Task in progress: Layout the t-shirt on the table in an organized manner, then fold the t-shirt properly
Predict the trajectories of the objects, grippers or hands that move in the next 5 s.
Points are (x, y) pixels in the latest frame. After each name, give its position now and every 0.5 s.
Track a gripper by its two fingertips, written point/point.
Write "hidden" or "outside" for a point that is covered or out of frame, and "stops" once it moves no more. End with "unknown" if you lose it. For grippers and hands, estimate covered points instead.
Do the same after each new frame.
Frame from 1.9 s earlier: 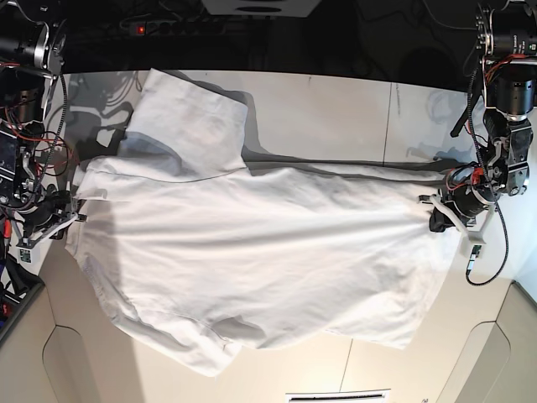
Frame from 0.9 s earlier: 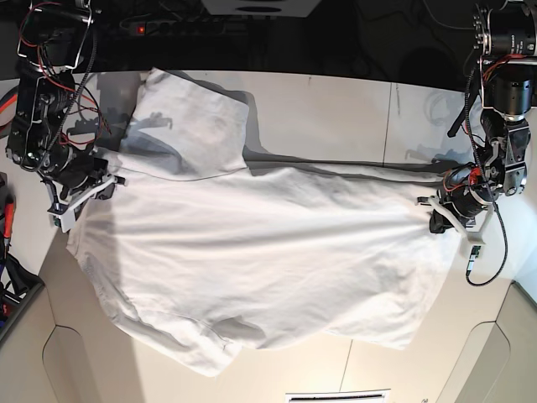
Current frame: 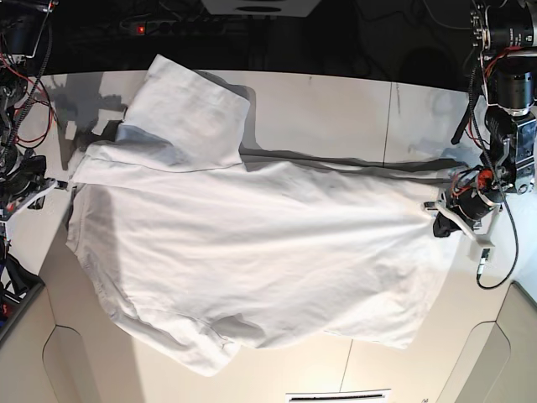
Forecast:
white t-shirt: (252, 231) (252, 231) (252, 231) (252, 233) (254, 237) (258, 244) (259, 247) (259, 247) (259, 247) (261, 237) (264, 222)
robot's left gripper: (438, 227)/(438, 227) (479, 256)/(464, 259) (465, 243)/(450, 245) (465, 243)/(450, 245) (465, 244)/(450, 245) (465, 244)/(450, 245) (465, 244)/(450, 245) (444, 236)/(443, 236) (434, 205)/(434, 205) (430, 186)/(430, 185) (431, 152)/(431, 152)
robot's right gripper: (37, 206)/(37, 206) (109, 165)/(109, 165) (136, 92)/(117, 91) (153, 113)/(141, 106) (166, 109)/(165, 109) (152, 245)/(151, 244) (144, 279)/(131, 274) (141, 237)/(141, 237) (91, 190)/(91, 190) (88, 152)/(88, 152) (87, 113)/(87, 113)

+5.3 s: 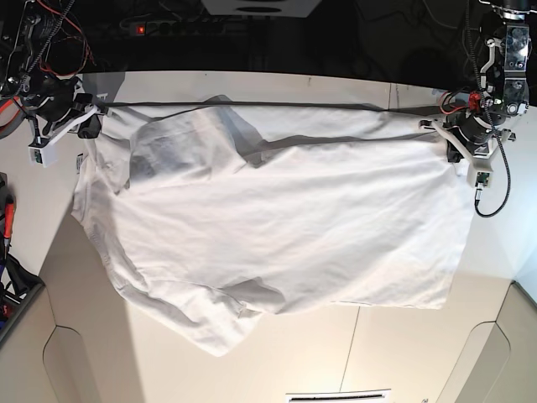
white t-shirt: (268, 211) (269, 199) (270, 188) (270, 186) (270, 186) (271, 185) (273, 184) (274, 184) (274, 184) (274, 184) (274, 189)
robot's left gripper: (434, 129)/(433, 129) (428, 112)/(427, 111) (450, 116)/(449, 116) (446, 132)/(439, 131) (445, 173)/(428, 170) (446, 193)/(429, 190) (466, 207)/(448, 204) (497, 266)/(484, 274) (470, 240)/(456, 250) (458, 251)/(443, 260) (454, 282)/(453, 282)
robot's right gripper: (93, 108)/(93, 108) (95, 80)/(95, 80) (90, 93)/(90, 93) (62, 115)/(61, 115) (29, 242)/(12, 240) (93, 252)/(77, 242) (113, 249)/(112, 249) (114, 248)/(113, 247) (124, 246)/(122, 246) (124, 246)/(123, 246) (128, 248)/(127, 247)

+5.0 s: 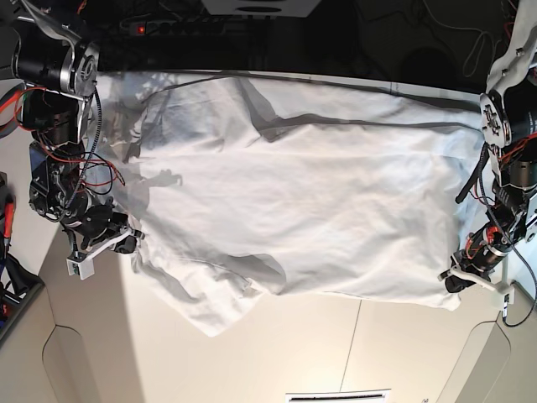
white t-shirt: (274, 189) (271, 180) (271, 158) (271, 156) (271, 155) (274, 153) (279, 149) stops
robot's left gripper: (454, 282)/(453, 282) (468, 247)/(467, 247) (479, 207)/(478, 207) (485, 204)/(473, 207) (487, 211)/(476, 215) (487, 211)/(476, 215) (486, 211)/(475, 215) (478, 209)/(467, 213) (524, 213)/(514, 220) (511, 157)/(492, 167) (503, 153)/(488, 167)
robot's right gripper: (128, 248)/(127, 247) (113, 241)/(111, 241) (82, 205)/(81, 204) (87, 205)/(67, 203) (102, 268)/(83, 264) (163, 252)/(163, 252) (207, 211)/(206, 211) (219, 129)/(219, 129) (228, 132)/(204, 141) (228, 136)/(204, 146) (228, 136)/(204, 146)

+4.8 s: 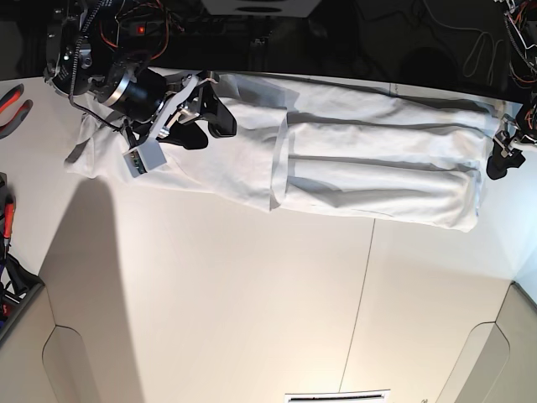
white t-shirt: (280, 146) (280, 145) (277, 144) (264, 143) (244, 141) (232, 139) stops
robot's left gripper: (507, 154)/(491, 168) (479, 158)/(462, 168) (465, 161)/(464, 162) (432, 192)/(431, 193) (352, 181)/(351, 180) (286, 165)/(285, 164) (283, 166)/(272, 162) (277, 161)/(269, 155) (349, 177)/(348, 177) (316, 145)/(316, 144) (278, 118)/(278, 117)
robot's right gripper: (228, 136)/(204, 146) (228, 136)/(204, 146) (228, 143)/(203, 152) (184, 194)/(161, 199) (60, 197)/(42, 193) (54, 198)/(36, 194) stops

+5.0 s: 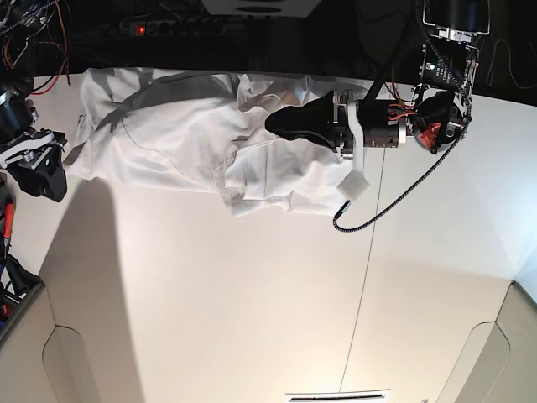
robot's left gripper: (278, 118)/(278, 117) (309, 144)/(308, 144) (293, 127)/(292, 126) (252, 93)/(252, 92) (291, 164)/(276, 149) (315, 185)/(299, 172) (315, 189)/(299, 176) (315, 189)/(299, 176) (310, 188)/(294, 175) (189, 131)/(188, 130) (135, 127)/(134, 126)
robot's right gripper: (54, 198)/(36, 194) (54, 198)/(36, 193) (54, 198)/(36, 193) (54, 198)/(36, 194) (27, 193)/outside (68, 135)/(51, 123) (99, 134)/(82, 124) (102, 135)/(87, 124) (103, 136)/(88, 126) (104, 137)/(89, 127) (107, 135)/(94, 124)

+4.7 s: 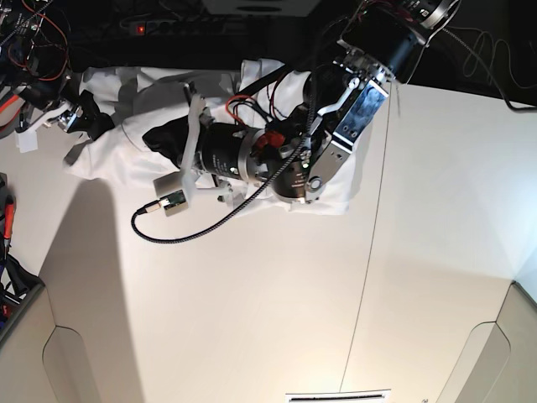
white t-shirt: (227, 136) (229, 136) (227, 139) (224, 144) (221, 150) (239, 149) (265, 145) (288, 142) (293, 141) stops
robot's left gripper: (157, 137)/(156, 135) (146, 128)/(145, 127) (138, 97)/(137, 97) (197, 167)/(196, 167) (362, 177)/(361, 176) (352, 161)/(351, 160) (351, 167)/(350, 167) (351, 214)/(350, 214) (349, 226)/(348, 225) (348, 229)/(347, 228) (346, 232)/(345, 231)
robot's right gripper: (104, 137)/(89, 127) (109, 133)/(95, 123) (106, 151)/(99, 145) (65, 159)/(64, 158) (96, 193)/(95, 193) (268, 193)/(266, 194) (342, 152)/(339, 153) (337, 134)/(335, 136) (388, 111)/(372, 126) (365, 185)/(351, 199) (298, 194)/(297, 195)

